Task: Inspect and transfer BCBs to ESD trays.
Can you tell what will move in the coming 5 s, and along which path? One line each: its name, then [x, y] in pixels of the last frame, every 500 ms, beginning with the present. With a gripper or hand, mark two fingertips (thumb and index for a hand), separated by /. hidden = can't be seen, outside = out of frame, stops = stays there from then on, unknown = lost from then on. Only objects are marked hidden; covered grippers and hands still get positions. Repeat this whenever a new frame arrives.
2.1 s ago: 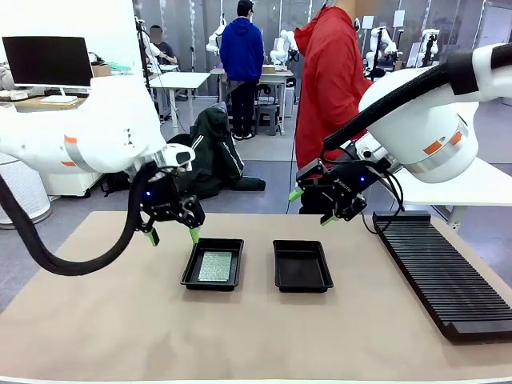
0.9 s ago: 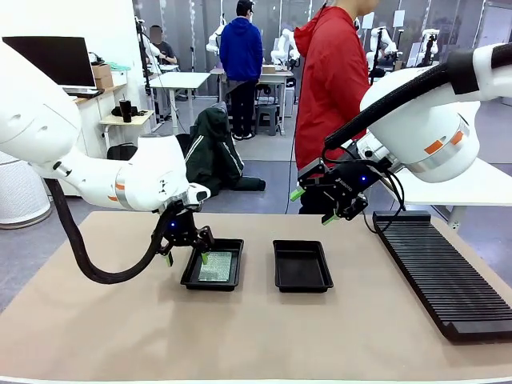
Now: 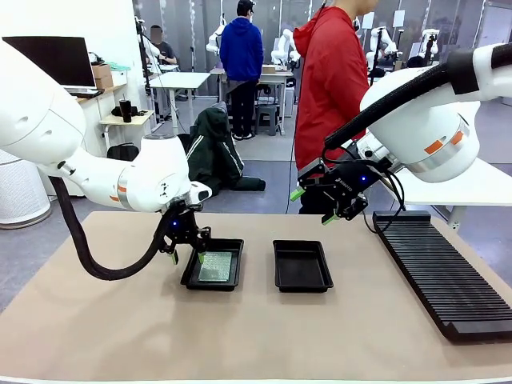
black plastic tray: [213, 264] [213, 264] [211, 264] [210, 264] [210, 264] [202, 263] [194, 262] [168, 262] [130, 264] [92, 265] [86, 267]
green circuit board: [215, 266] [215, 266] [214, 266] [212, 266] [212, 266] [204, 265] [197, 264] [172, 265] [136, 267] [99, 269] [94, 271]
robot's left gripper: [200, 262]/[177, 262] [196, 265]/[185, 265] [193, 263]/[190, 263] [192, 263]/[191, 263] [192, 263]/[191, 263] [192, 263]/[191, 263] [186, 262]/[185, 262] [147, 255]/[146, 255] [93, 257]/[92, 257] [67, 264]/[66, 264] [70, 267]/[69, 267]

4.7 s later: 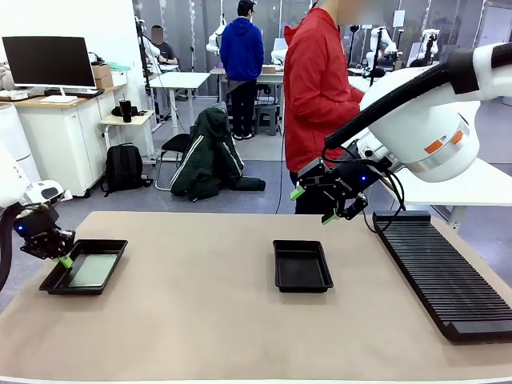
robot's left gripper: [68, 265]/[67, 265] [71, 266]/[69, 267] [76, 264]/[63, 267] [79, 257]/[50, 261] [73, 247]/[41, 250] [66, 235]/[31, 237] stops

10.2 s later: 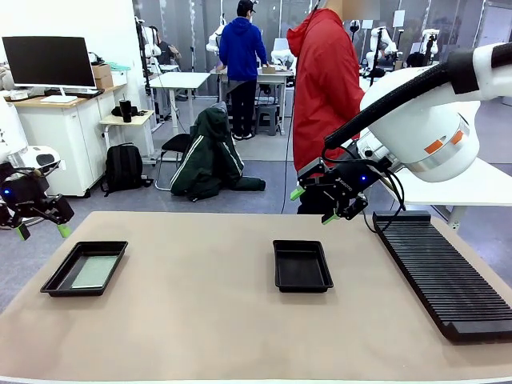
green circuit board: hidden hidden hidden hidden hidden hidden [437, 237] [437, 252] stops
hand on the left: outside outside outside outside outside [302, 159]/[299, 173] [281, 170]/[287, 178] [280, 178]/[285, 185] [265, 198]/[264, 201] [258, 209]/[253, 212] [265, 212]/[260, 214]
hand on the right: outside outside outside outside outside outside [439, 224]/[441, 228] [433, 235]/[435, 240] [404, 200]/[408, 206] outside [355, 182]/[358, 186]
robot's right gripper: [321, 220]/[293, 197] [321, 220]/[293, 197] [321, 220]/[293, 197] [321, 220]/[293, 197] [321, 220]/[293, 197] [321, 220]/[293, 197] [321, 220]/[293, 197] [321, 220]/[293, 197] [321, 220]/[293, 197] [321, 220]/[293, 197] [354, 218]/[325, 197]

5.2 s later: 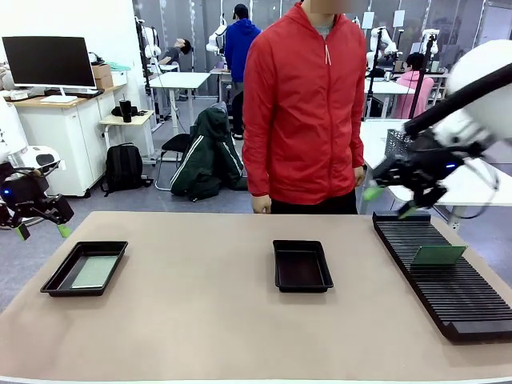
hand on the left: [269, 213]/[263, 214] [299, 204]/[294, 206] [330, 195]/[325, 198] [344, 194]/[339, 196] [348, 197]/[342, 199] [351, 200]/[345, 203] [354, 203]/[348, 205] stops
robot's right gripper: [399, 215]/[369, 198] [491, 166]/[471, 171] outside outside outside [510, 149]/outside [467, 200]/[492, 224] [440, 232]/[459, 256] [434, 238]/[452, 262] stops

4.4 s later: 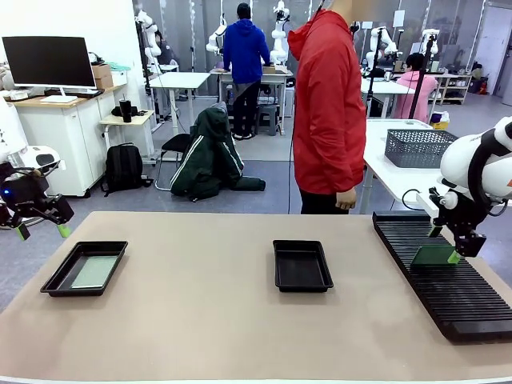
green circuit board: [438, 255] [438, 255] [438, 255] [438, 255] [438, 254] [438, 254] [438, 254] [447, 241] [470, 209] [504, 147] [506, 135]
hand on the left: [354, 206]/[348, 209] [355, 207]/[349, 209] [356, 207]/[349, 210] [358, 207]/[351, 209] [359, 206]/[353, 209] [360, 206]/[353, 208] [357, 204]/[351, 206] [355, 200]/[349, 203] [359, 194]/[353, 197] [351, 190]/[345, 193] [349, 190]/[343, 192]
robot's right gripper: [433, 238]/[451, 262] [434, 238]/[451, 262] [435, 245]/[445, 259] [438, 250]/[442, 256] [440, 251]/[441, 252] [440, 251]/[441, 251] [440, 251]/[441, 251] [441, 249]/[441, 249] [469, 209]/[469, 210] outside outside

